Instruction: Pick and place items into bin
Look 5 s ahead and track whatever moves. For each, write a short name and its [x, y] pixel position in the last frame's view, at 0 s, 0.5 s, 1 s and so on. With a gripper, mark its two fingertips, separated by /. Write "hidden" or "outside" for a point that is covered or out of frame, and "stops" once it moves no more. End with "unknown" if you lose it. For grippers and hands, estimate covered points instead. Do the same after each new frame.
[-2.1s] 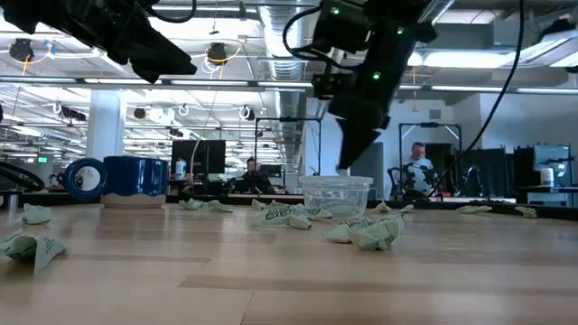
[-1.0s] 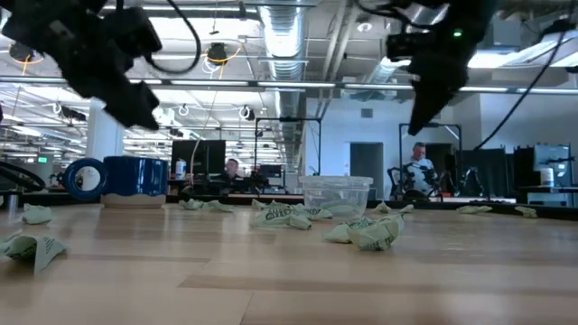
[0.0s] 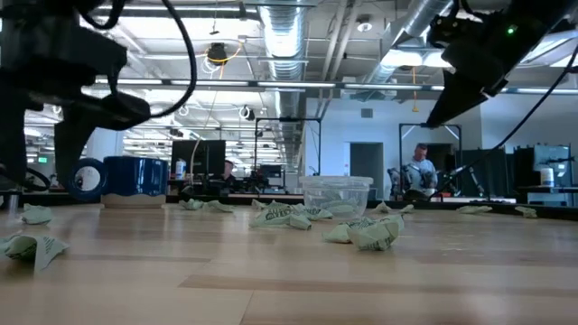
crumpled green paper: [36, 214] [41, 212] [50, 208] [97, 189] [289, 107] [326, 135] [339, 192] [341, 203] stops
robot's left gripper: [60, 186]/[21, 186] [54, 227]/[14, 231] [54, 228]/[22, 232] [106, 199]/[104, 199] [303, 95]/[303, 95] [340, 122]/[340, 122] [345, 133]/[345, 132] [321, 128]/[320, 123] [120, 124]/[116, 116] [6, 152]/[1, 149] outside
robot's right gripper: [429, 126]/[432, 125] [428, 125]/[431, 125] [428, 125]/[431, 124] [427, 124]/[430, 124] [425, 123]/[429, 123] [422, 120]/[426, 120] stops

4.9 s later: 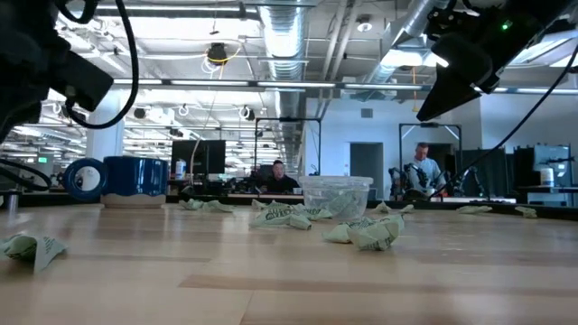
crumpled green paper: hidden hidden hidden hidden hidden hidden [254, 117] [310, 110] [319, 129] [322, 178] [321, 198]
robot's left gripper: outside outside outside outside outside [59, 195]/[59, 195] [290, 101]/[290, 101] [330, 111]/[330, 111] [332, 130]/[332, 129] [331, 132]/[333, 127] [269, 110]/[266, 99]
robot's right gripper: [420, 119]/[423, 118] [420, 119]/[424, 118] [420, 120]/[424, 120] [433, 149]/[437, 147] [427, 145]/[431, 144] [421, 139]/[425, 138] [419, 141]/[420, 139] [404, 125]/[404, 125] stops

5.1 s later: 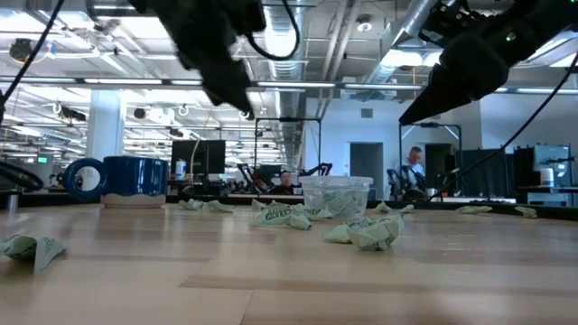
crumpled green paper: [31, 250] [31, 250] [31, 250] [31, 250] [31, 250] [37, 248] [121, 193] [286, 107] [329, 119] [338, 145] [348, 168]
robot's left gripper: [248, 108]/[242, 96] [104, 85]/[60, 67] [72, 160]/outside [78, 195]/outside [86, 253]/outside [65, 257]/[28, 266] [129, 222]/[128, 222] [311, 89]/[311, 89] [341, 111]/[341, 111] [341, 139]/[341, 139] [341, 140]/[341, 138]

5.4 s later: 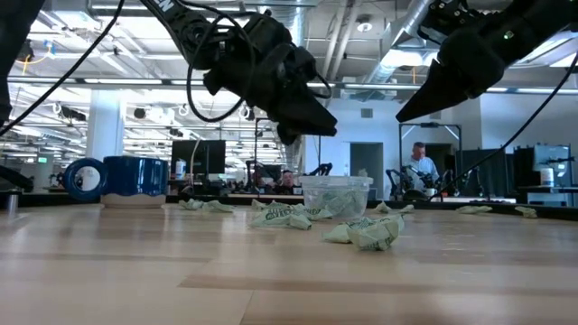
crumpled green paper: [281, 218] [281, 218] [281, 218] [281, 218] [281, 218] [284, 214] [303, 190] [321, 167] [333, 150] [334, 195] [334, 195]
robot's left gripper: [335, 131]/[335, 124] [289, 160]/[285, 155] [280, 164]/[275, 163] [279, 182]/[270, 182] [281, 219]/[272, 223] [280, 223]/[274, 229] [282, 221]/[282, 222] [321, 172]/[321, 172] [334, 156]/[334, 156] [328, 161]/[329, 159] [296, 118]/[295, 112]
robot's right gripper: [398, 119]/[399, 120] [398, 119]/[399, 120] [398, 119]/[399, 120] [398, 119]/[399, 120] [399, 120]/[400, 121] [399, 120]/[399, 121] [399, 120]/[399, 121] [399, 120]/[400, 121] [407, 140]/[408, 140] [398, 136]/[401, 137] [387, 133]/[392, 135]

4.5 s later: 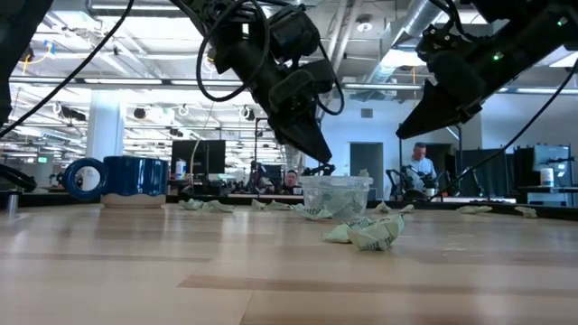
crumpled green paper: [382, 209] [382, 209] [382, 209] [382, 209] [382, 209] [382, 209] [381, 209] [381, 209] [379, 193] [357, 159] [341, 164]
robot's left gripper: [328, 161]/[329, 159] [296, 118]/[295, 112] [255, 107]/[251, 100] [248, 104]/[243, 96] [250, 101]/[245, 94] [251, 100]/[246, 93] [251, 100]/[246, 93] [251, 100]/[246, 92] [251, 100]/[246, 93] [251, 100]/[246, 93] [253, 109]/[248, 103]
robot's right gripper: [398, 136]/[401, 137] [387, 133]/[392, 135] [385, 140]/[392, 144] [372, 178]/[380, 180] [382, 194]/[391, 195] [381, 212]/[393, 212] [371, 209]/[387, 211] [376, 209]/[379, 209] [379, 191]/[380, 191] [350, 129]/[350, 129] [346, 158]/[346, 158]

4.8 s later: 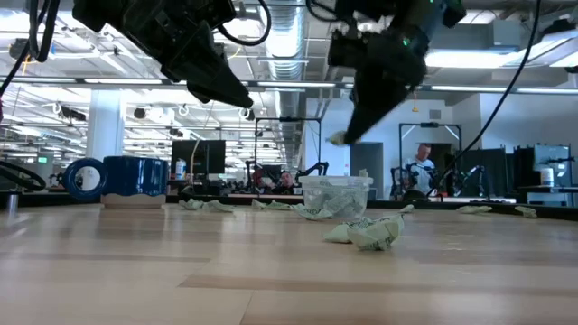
crumpled green paper: [341, 138] [341, 191] stops
crumpled green paper: [402, 210] [402, 210] [402, 210] [402, 210] [402, 210] [402, 210] [402, 210] [401, 210] [399, 206] [392, 190] [369, 151]
robot's right gripper: [347, 143]/[347, 144] [346, 163]/[346, 163] [376, 159]/[382, 160] [403, 171]/[412, 172] [399, 186]/[409, 188] [405, 201]/[414, 203] [404, 201]/[415, 204] [401, 214]/[411, 216] [404, 215]/[407, 215] [396, 192]/[396, 192] [371, 151]/[371, 151]

